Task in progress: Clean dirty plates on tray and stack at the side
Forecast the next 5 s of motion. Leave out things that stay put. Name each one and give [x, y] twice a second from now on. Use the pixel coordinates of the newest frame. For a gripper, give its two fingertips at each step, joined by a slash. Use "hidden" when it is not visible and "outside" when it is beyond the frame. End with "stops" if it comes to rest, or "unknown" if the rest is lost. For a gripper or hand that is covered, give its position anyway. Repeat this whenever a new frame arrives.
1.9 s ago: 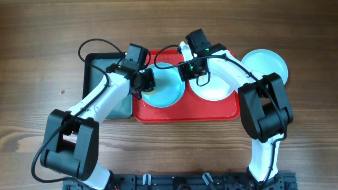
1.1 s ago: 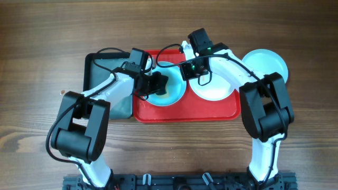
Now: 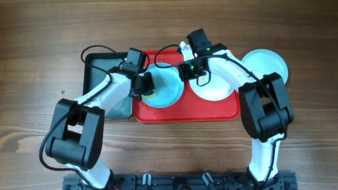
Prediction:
light blue plate: [161, 85] [161, 85] [161, 86] [161, 85] [161, 85] [160, 85] [160, 85] [160, 85] [159, 85] [153, 54] [116, 59]
green and yellow sponge: [148, 88] [152, 88] [151, 83] [149, 88] [142, 85] [135, 81] [112, 92] [110, 95] stops
robot's left gripper: [149, 88]/[149, 88] [153, 89]/[153, 89] [151, 81]/[151, 81] [151, 88]/[151, 88] [170, 84]/[170, 84] [148, 71]/[148, 71] [113, 92]/[113, 92] [105, 92]/[115, 91] [73, 76]/[97, 62] stops
robot's right gripper: [180, 76]/[180, 76] [180, 76]/[180, 76] [180, 76]/[180, 76] [180, 76]/[180, 76] [181, 76]/[181, 76] [180, 76]/[180, 76] [179, 76]/[179, 76] [177, 77]/[182, 76] [179, 76]/[179, 76] [178, 46]/[178, 46] [129, 41]/[129, 41]

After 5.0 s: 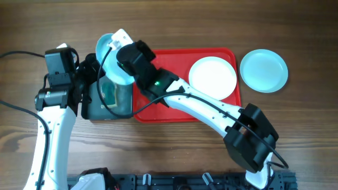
light blue plate: [116, 59] [108, 46] [112, 52] [166, 45] [237, 33] [268, 40] [268, 40] [270, 39] [276, 36] [265, 71] [265, 70]
robot's right gripper: [129, 41]/[129, 41] [111, 30]/[111, 30] [117, 34]/[117, 34] [160, 33]/[160, 33] [282, 55]/[282, 56] [290, 52]/[305, 64] [285, 46]/[293, 51] [287, 53]/[289, 54] [304, 45]/[305, 45] [287, 80]/[290, 82] [224, 76]/[237, 79]

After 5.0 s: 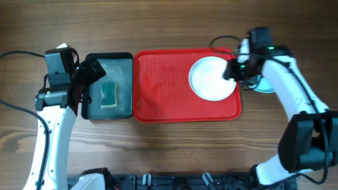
white plate: [212, 79] [208, 79] [196, 81] [193, 82] [193, 82] [178, 77] [166, 85] [164, 87] stops
robot's right gripper: [224, 76]/[237, 79] [182, 79]/[190, 78] [152, 81]/[161, 79] [215, 73]/[227, 74] [214, 83]/[220, 83] [198, 78]/[198, 78] [186, 85]/[186, 85] [186, 85]/[187, 85] [182, 88]/[190, 90] [180, 65]/[203, 61] [188, 64]/[198, 60]

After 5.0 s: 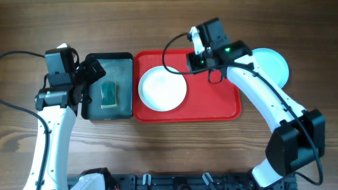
white plate: [162, 89] [162, 89] [162, 89] [162, 89] [163, 87] [172, 83] [176, 83] stops
robot's right gripper: [188, 64]/[198, 60] [186, 85]/[192, 84] [186, 86]/[190, 86] [186, 86]/[189, 87] [186, 85]/[187, 85] [198, 76]/[198, 76] [194, 76]/[204, 73] [194, 75]/[200, 73] [197, 78]/[199, 78] stops

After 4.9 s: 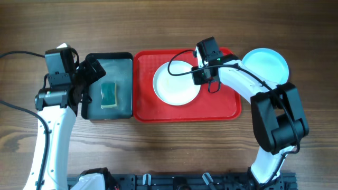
green and yellow sponge: [109, 95] [109, 95] [109, 95] [109, 95] [109, 95] [109, 95] [109, 95] [109, 96] [108, 93] [106, 87] [104, 80]
robot's left gripper: [74, 77]/[98, 63] [74, 77]/[98, 63] [74, 77]/[98, 63] [74, 77]/[98, 63] [82, 85]/[105, 72] [103, 90]/[117, 82] [107, 90]/[118, 85] [103, 92]/[112, 89] [104, 93]/[112, 92] [110, 94]/[110, 94] [102, 74]/[102, 74]
robot's right gripper: [198, 77]/[200, 77] [196, 76]/[199, 75] [201, 76]/[201, 76] [205, 76]/[205, 76] stops

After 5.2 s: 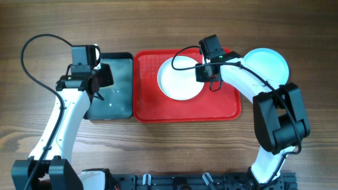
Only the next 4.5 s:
white plate: [181, 78] [181, 78] [181, 78] [179, 78] [177, 79] [176, 79] [176, 79] [175, 80] [172, 82] [170, 84]
green and yellow sponge: [104, 77] [105, 81] [105, 81] [105, 81] [105, 82] [105, 82] [104, 80] [103, 75] [106, 72] [108, 70]
robot's left gripper: [102, 74]/[102, 74] [102, 78]/[102, 78] [102, 78]/[102, 78] [102, 78]/[102, 78] [102, 78]/[102, 78] [102, 79]/[102, 79] [101, 80]/[101, 80] [99, 68]/[99, 68] [103, 66]/[103, 66] [105, 67]/[105, 67]
robot's right gripper: [202, 75]/[206, 75] [204, 75]/[204, 75] [204, 75]/[204, 75] [199, 75]/[199, 75] [199, 75]/[199, 75] [199, 75]/[199, 75] [199, 75]/[199, 75] [195, 77]/[195, 77] [192, 80]/[195, 80] [193, 80]/[193, 80]

